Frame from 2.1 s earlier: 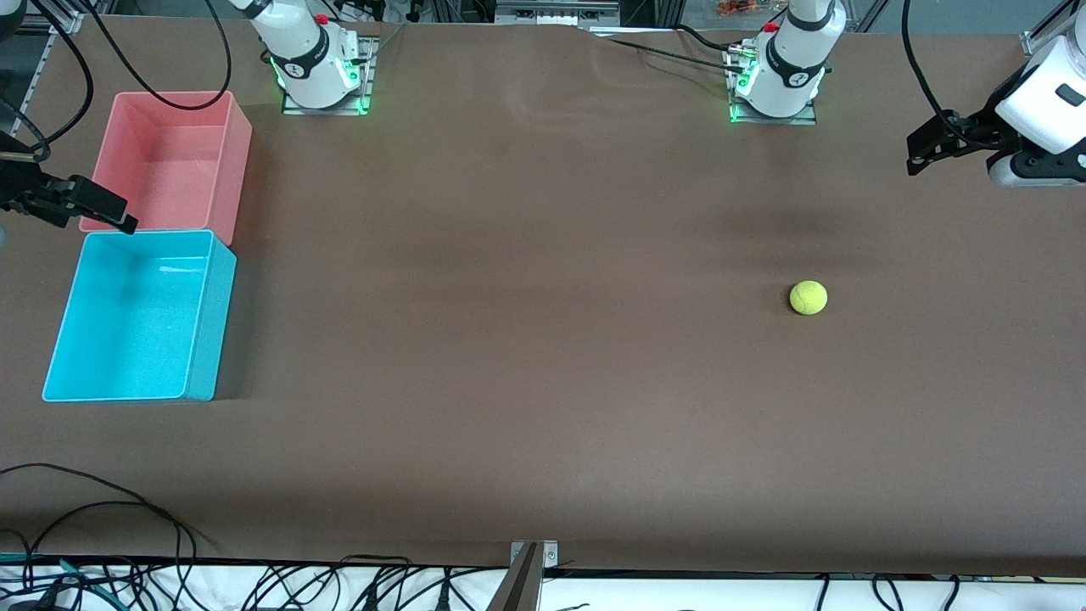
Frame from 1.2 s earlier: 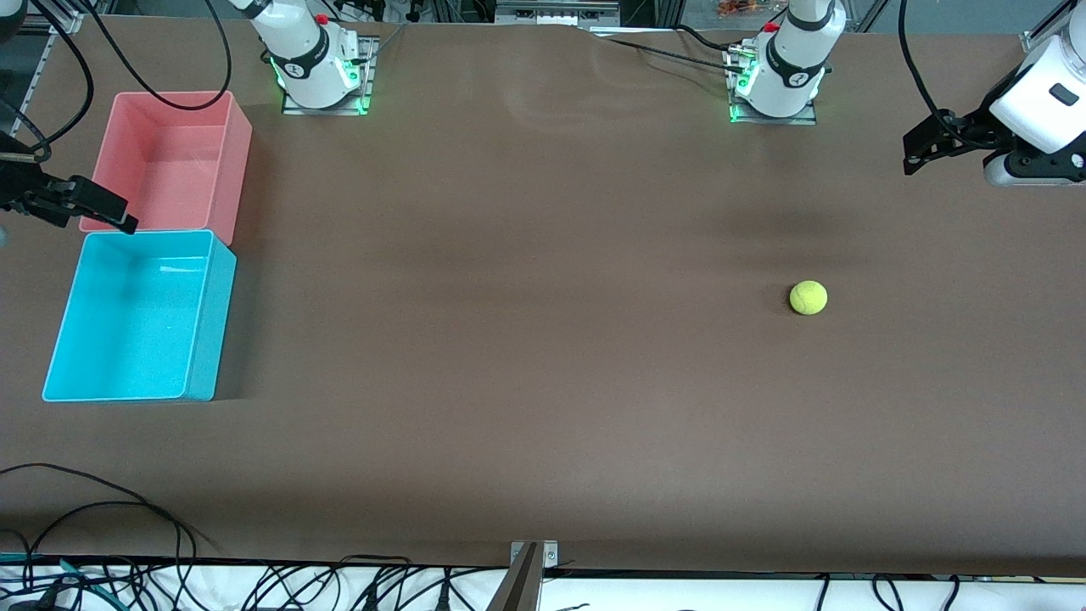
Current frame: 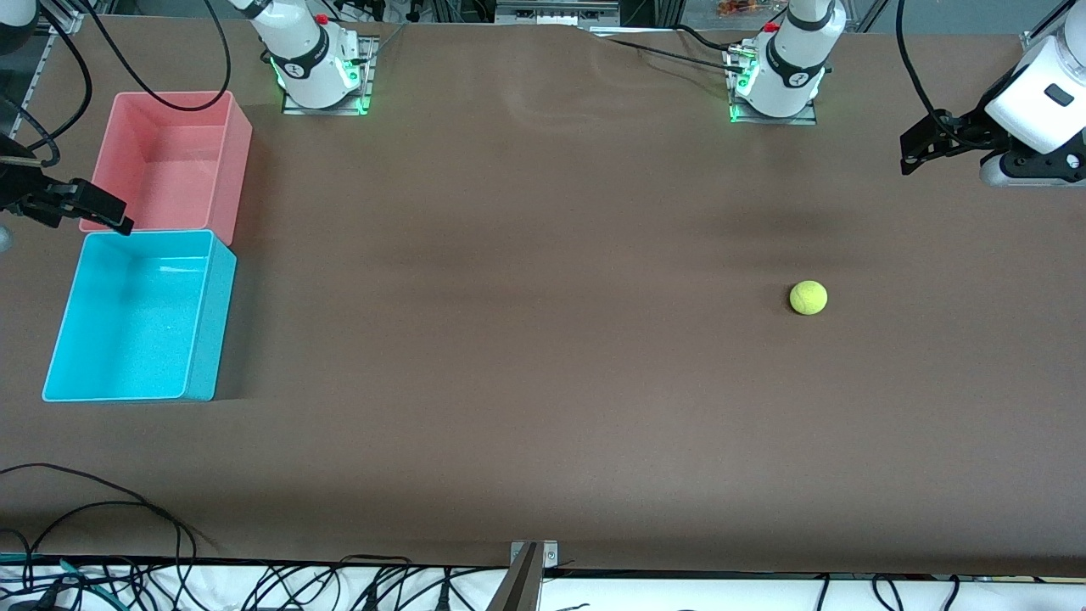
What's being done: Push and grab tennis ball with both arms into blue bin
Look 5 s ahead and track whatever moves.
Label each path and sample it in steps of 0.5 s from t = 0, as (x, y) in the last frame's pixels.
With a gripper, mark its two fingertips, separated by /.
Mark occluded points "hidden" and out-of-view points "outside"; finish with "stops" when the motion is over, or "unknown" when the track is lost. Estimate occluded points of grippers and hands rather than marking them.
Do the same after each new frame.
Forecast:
robot's left gripper: (906, 166)/(979, 167) (895, 176)/(965, 177) (868, 215)/(930, 215) (861, 225)/(921, 225) (847, 236)/(902, 235) (844, 239)/(877, 241) (862, 243)/(862, 244) (859, 241)/(859, 242) (855, 247)/(856, 247) (848, 271)/(848, 272) (842, 289)/(842, 289)

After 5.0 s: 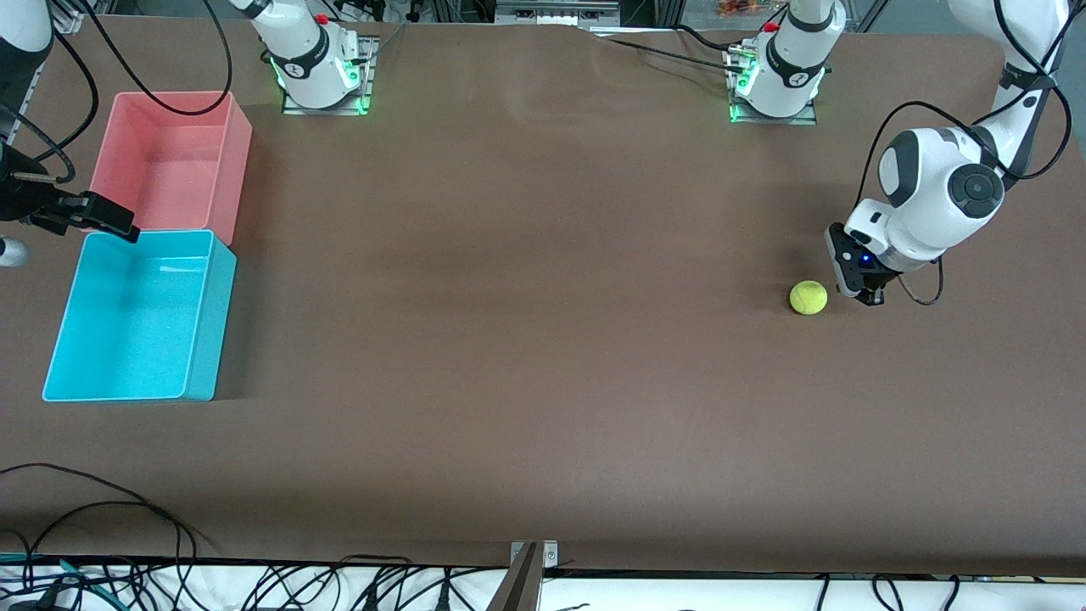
yellow tennis ball: (808, 297) (808, 297) (808, 297) (803, 298) (735, 305) (626, 311) (526, 312) (446, 310) (384, 302) (338, 291) (306, 281)
robot's left gripper: (842, 289)/(842, 289) (845, 295)/(845, 296) (842, 296)/(842, 296) (831, 295)/(831, 296) (761, 300)/(761, 300) (781, 302)/(782, 303) (803, 281)/(814, 302) (815, 262)/(842, 304) (846, 248)/(883, 290) (886, 200)/(930, 245) (913, 168)/(967, 212)
robot's right gripper: (69, 230)/(134, 236) (69, 230)/(134, 236) (70, 230)/(135, 237) (70, 231)/(135, 237) (72, 232)/(136, 238) (76, 240)/(140, 246) (126, 275)/(184, 277) (165, 285)/(221, 282) (191, 290)/(243, 285) (227, 295)/(267, 317) (226, 292)/(237, 338)

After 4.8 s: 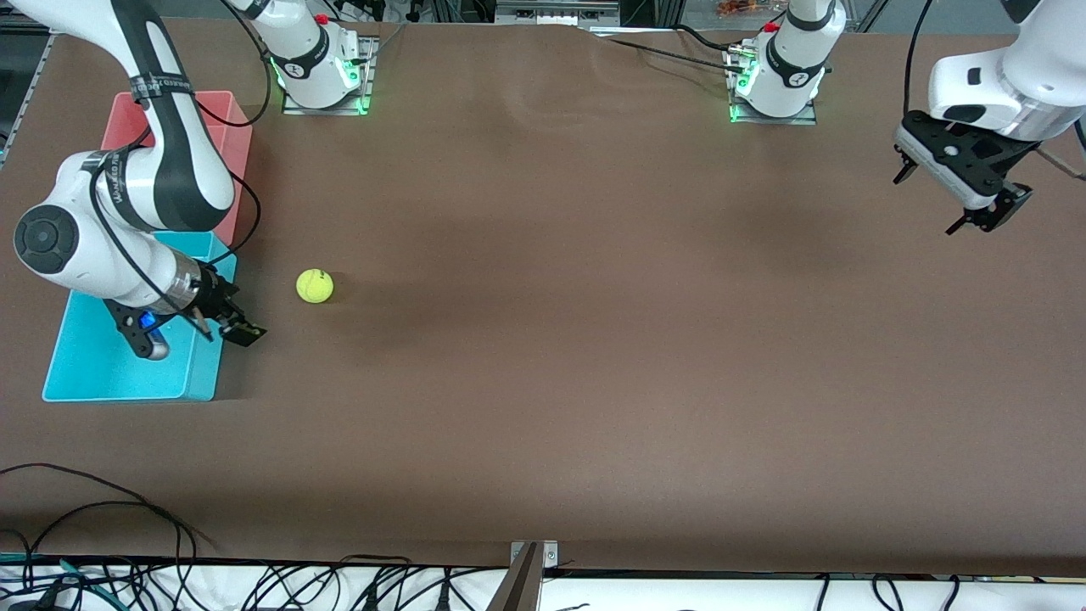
yellow tennis ball: (314, 285) (297, 277) (279, 269) (271, 264) (273, 263) (273, 263) (272, 264) (264, 266) (260, 266) (258, 266) (235, 262)
robot's left gripper: (902, 183)/(950, 229) (917, 155)/(979, 193) (909, 118)/(981, 139) (907, 114)/(981, 126) (909, 122)/(982, 125) (908, 125)/(982, 125) (908, 125)/(981, 137) (927, 135)/(999, 146) (918, 139)/(985, 152) (907, 150)/(973, 164) (898, 149)/(965, 164)
robot's right gripper: (235, 294)/(260, 332) (232, 294)/(231, 341) (248, 291)/(238, 337) (258, 280)/(250, 325) (271, 261)/(263, 304) (277, 248)/(271, 290) (283, 249)/(278, 286) (273, 257)/(270, 283) (265, 246)/(260, 287) (261, 253)/(257, 282) (242, 255)/(239, 285)

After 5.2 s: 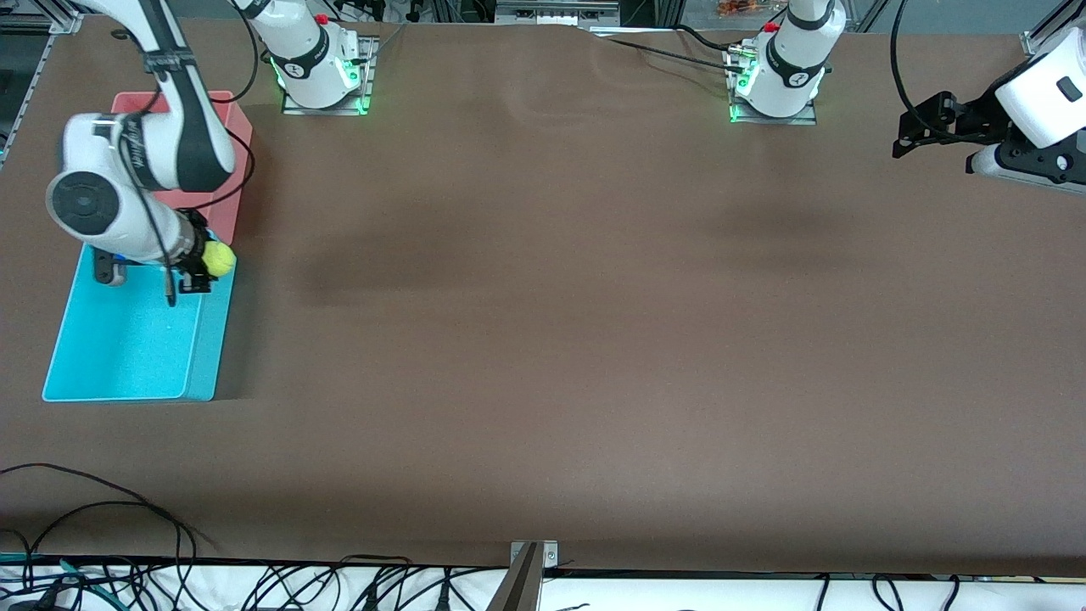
yellow tennis ball: (215, 258) (198, 269) (181, 279) stops
robot's left gripper: (898, 149)/(965, 164) (897, 149)/(963, 164) (896, 149)/(962, 164) (896, 149)/(962, 164) (901, 150)/(970, 164) (905, 158)/(978, 170) (907, 167)/(982, 176) stops
robot's right gripper: (210, 246)/(212, 278) (132, 241)/(143, 272) (134, 261)/(154, 287) (112, 276)/(142, 309) (78, 286)/(113, 320) (64, 285)/(104, 320) (63, 258)/(115, 286) (49, 246)/(108, 257) (74, 238)/(135, 241) (74, 225)/(141, 230) (69, 223)/(136, 229)

